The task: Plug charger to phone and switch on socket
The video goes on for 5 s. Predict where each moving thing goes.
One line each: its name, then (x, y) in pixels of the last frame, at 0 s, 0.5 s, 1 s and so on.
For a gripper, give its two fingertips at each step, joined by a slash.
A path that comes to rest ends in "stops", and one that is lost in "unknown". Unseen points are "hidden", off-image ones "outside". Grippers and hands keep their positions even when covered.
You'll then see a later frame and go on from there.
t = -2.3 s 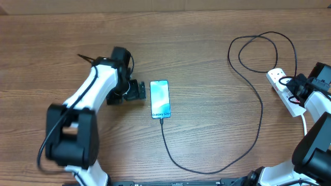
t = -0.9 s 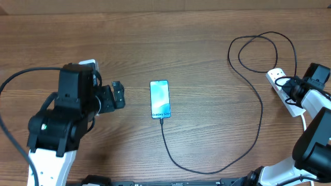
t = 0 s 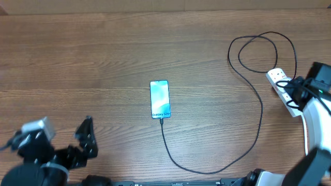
robot's left gripper: (51, 129)/(87, 120) (45, 145)/(82, 135) stops
robot's right gripper: (298, 90)/(298, 90) (305, 75)/(311, 80) (256, 114)/(275, 129) (263, 117)/(283, 135) (252, 111)/(276, 119) (243, 109)/(272, 99) (239, 106)/(265, 97) (233, 103)/(257, 99) (232, 105)/(255, 103) stops

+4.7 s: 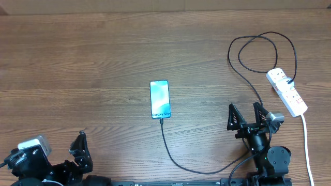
robot's left gripper: (45, 145)/(82, 135) (45, 145)/(82, 135) (48, 155)/(85, 145) (51, 143)/(86, 132) (89, 125)/(115, 121) (99, 117)/(122, 114) (95, 110)/(118, 108) (95, 111)/(119, 109) (95, 110)/(120, 109) (94, 110)/(120, 109) (89, 110)/(116, 109)

